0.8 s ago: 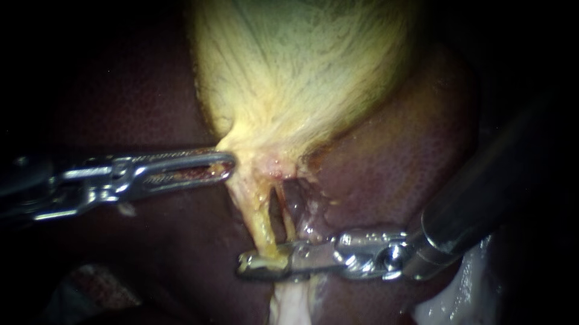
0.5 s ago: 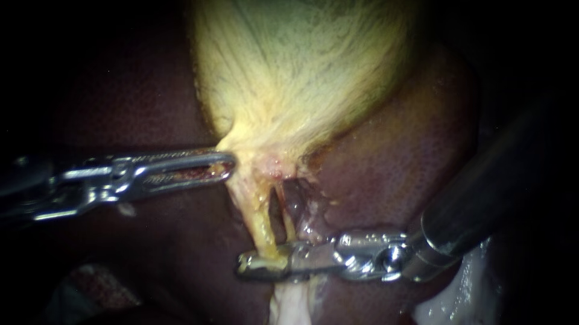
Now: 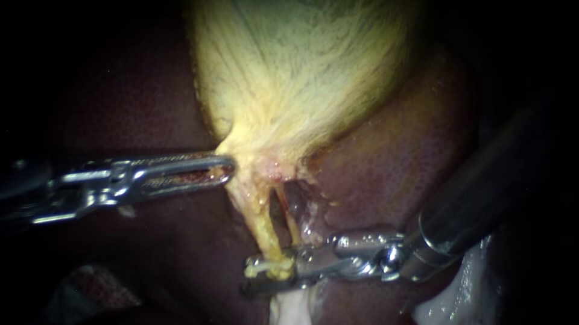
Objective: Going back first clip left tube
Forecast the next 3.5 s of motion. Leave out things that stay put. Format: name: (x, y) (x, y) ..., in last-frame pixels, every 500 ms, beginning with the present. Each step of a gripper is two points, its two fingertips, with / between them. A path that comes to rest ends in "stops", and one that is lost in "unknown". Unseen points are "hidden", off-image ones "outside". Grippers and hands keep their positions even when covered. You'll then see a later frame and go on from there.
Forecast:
pale plastic surgical clip: (270, 268) (272, 259) (273, 251) (272, 251) (272, 251) (272, 251) (276, 252) (279, 252)
left gripper: (234, 163)/(232, 172) (233, 163)/(231, 172) (232, 163)/(229, 171) (230, 161)/(228, 170) (230, 160)/(228, 169) (232, 159)/(229, 168) (245, 162)/(242, 171) (276, 166)/(274, 174)
right gripper: (247, 260)/(245, 287) (260, 236)/(252, 279) (275, 218)/(264, 274) (304, 211)/(302, 267) (355, 168)/(351, 229) (354, 174)/(353, 238) stops

